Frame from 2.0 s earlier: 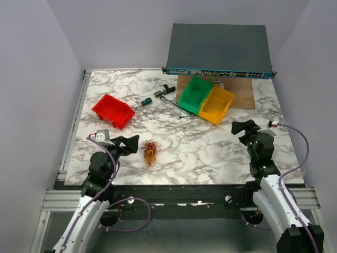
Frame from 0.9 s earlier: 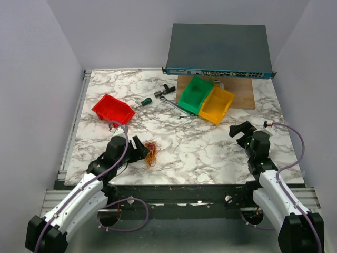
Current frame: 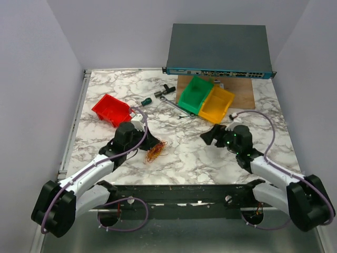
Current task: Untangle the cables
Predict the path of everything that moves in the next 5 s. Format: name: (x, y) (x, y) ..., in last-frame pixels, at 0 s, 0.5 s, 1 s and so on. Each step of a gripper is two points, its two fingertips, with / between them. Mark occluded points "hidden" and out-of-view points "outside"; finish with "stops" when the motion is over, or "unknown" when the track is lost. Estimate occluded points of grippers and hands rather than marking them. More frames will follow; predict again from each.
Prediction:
tangle of thin multicolored cables: (156, 151) (157, 149) (157, 148) (163, 143) (176, 135) (180, 138) (181, 138) (181, 138) (175, 137) (165, 135) (169, 135)
robot's left gripper: (159, 141)/(159, 141) (158, 140)/(158, 140) (159, 141)/(159, 141) (152, 137)/(152, 137) (130, 136)/(130, 136) (149, 133)/(163, 137) (169, 135)/(178, 137) (175, 135)/(179, 136) (170, 132)/(170, 132) (156, 129)/(156, 129) (169, 132)/(169, 132)
robot's right gripper: (201, 135)/(213, 136) (173, 147)/(181, 144) (166, 144)/(167, 144) (177, 133)/(177, 133) (211, 123)/(211, 123) (195, 127)/(198, 127) (182, 135)/(190, 133) (182, 138)/(183, 137) (196, 127)/(196, 127) (215, 124)/(219, 126) (178, 139)/(185, 135)

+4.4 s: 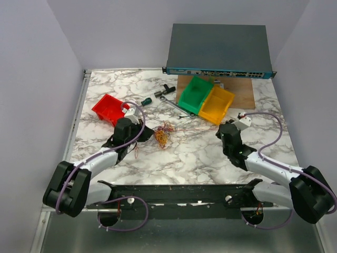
tangle of thin multicolored cables: (163, 135) (168, 135) (173, 135) (177, 136) (178, 136) (178, 136) (179, 137) (180, 137) (181, 138) (182, 137) (172, 134)
robot's left gripper: (153, 130)/(153, 130) (167, 131)/(167, 131) (170, 133)/(170, 133) (168, 132)/(168, 132) (152, 129)/(152, 129) (158, 129)/(159, 129) (159, 128)/(169, 131) (168, 134)/(177, 136) (170, 135)/(177, 136) (173, 135)/(173, 135) (155, 131)/(155, 131)
robot's right gripper: (222, 125)/(222, 125) (184, 136)/(193, 133) (172, 140)/(179, 136) (186, 129)/(186, 129) (219, 125)/(219, 125) (193, 129)/(204, 128) (180, 136)/(189, 133) (181, 134)/(190, 131) (183, 132)/(188, 131) (189, 132)/(189, 132) (223, 125)/(223, 125)

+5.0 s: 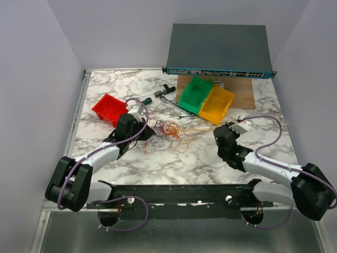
tangle of thin multicolored cables: (171, 133) (171, 134) (172, 134) (171, 135) (174, 133) (187, 130) (192, 131) (188, 133) (187, 134) (187, 134) (182, 135)
robot's left gripper: (154, 131)/(154, 131) (155, 129)/(155, 129) (160, 130)/(160, 130) (163, 132)/(163, 132) (164, 130)/(164, 130) (150, 126)/(150, 126) (134, 126)/(134, 126) (145, 127)/(157, 129) (176, 126)/(187, 132) (184, 134)/(184, 134) (169, 131)/(169, 131)
robot's right gripper: (225, 126)/(225, 126) (232, 128)/(234, 130) (185, 134)/(194, 131) (169, 139)/(175, 136) (180, 131)/(180, 131) (216, 124)/(216, 124) (231, 128)/(231, 128) (208, 127)/(208, 127) (203, 126)/(203, 126) (207, 125)/(208, 125) (224, 129)/(224, 129)

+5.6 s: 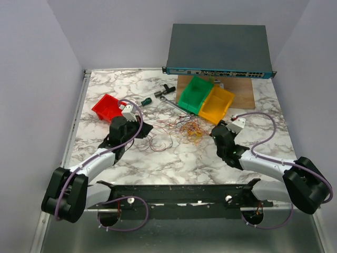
tangle of thin multicolored cables: (185, 132) (184, 133) (186, 133) (188, 135) (182, 136) (179, 136) (178, 135) (177, 134) (177, 134) (181, 133) (188, 134)
robot's left gripper: (152, 126)/(152, 126) (160, 127)/(169, 130) (177, 131)/(185, 136) (195, 129)/(201, 134) (187, 138)/(187, 138) (185, 132)/(185, 132) (184, 129)/(184, 129) (180, 128)/(180, 128) (178, 127)/(178, 127) (168, 125)/(168, 125) (146, 119)/(146, 119)
robot's right gripper: (216, 126)/(225, 130) (199, 118)/(211, 120) (200, 123)/(213, 125) (215, 119)/(228, 123) (210, 134)/(221, 137) (195, 135)/(204, 136) (190, 138)/(197, 138) (184, 137)/(190, 137) (185, 134)/(190, 136) (203, 127)/(203, 127) (244, 124)/(244, 124)

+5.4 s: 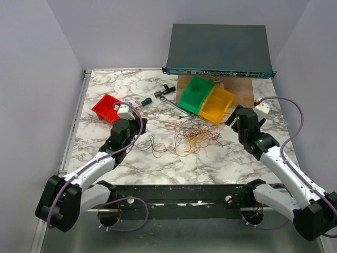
tangle of thin multicolored cables: (193, 135) (193, 136) (193, 136) (194, 136) (195, 131) (209, 125) (202, 130) (193, 135) (193, 135) stops
robot's left gripper: (146, 119)/(147, 119) (170, 119)/(180, 124) (189, 131)/(195, 135) (191, 134)/(191, 134) (159, 123)/(159, 123) (143, 118)/(143, 118) (131, 115)/(131, 115) (136, 116)/(149, 115) (170, 129)/(180, 133) (184, 133)/(192, 136) (189, 132)/(189, 132)
robot's right gripper: (231, 117)/(245, 125) (211, 126)/(224, 128) (203, 133)/(213, 134) (213, 134)/(213, 134) (248, 130)/(248, 131) (267, 119)/(267, 119) (263, 115)/(263, 116) (222, 124)/(235, 128) (206, 132)/(217, 134) (196, 131)/(203, 131) (197, 128)/(197, 128)

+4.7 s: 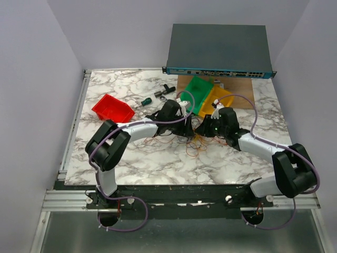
tangle of thin multicolored cables: (193, 136) (189, 136) (184, 136) (183, 135) (183, 133) (183, 132) (176, 127) (176, 132) (185, 136) stops
robot's left gripper: (188, 133)/(194, 135) (178, 131)/(178, 131) (177, 130)/(177, 130) (178, 131)/(178, 131) (177, 131)/(177, 131) (163, 130)/(163, 130) (153, 119)/(153, 119) (142, 125)/(150, 124) (168, 121)/(177, 126) (189, 115)/(195, 119) (199, 114)/(199, 114)
robot's right gripper: (195, 130)/(197, 131) (213, 119)/(213, 119) (195, 128)/(204, 128) (178, 130)/(185, 129) (197, 119)/(198, 119) (251, 110)/(251, 110) (270, 100)/(270, 100) (240, 86)/(240, 86) (205, 92)/(205, 92) (202, 88)/(202, 89) (193, 93)/(205, 94)

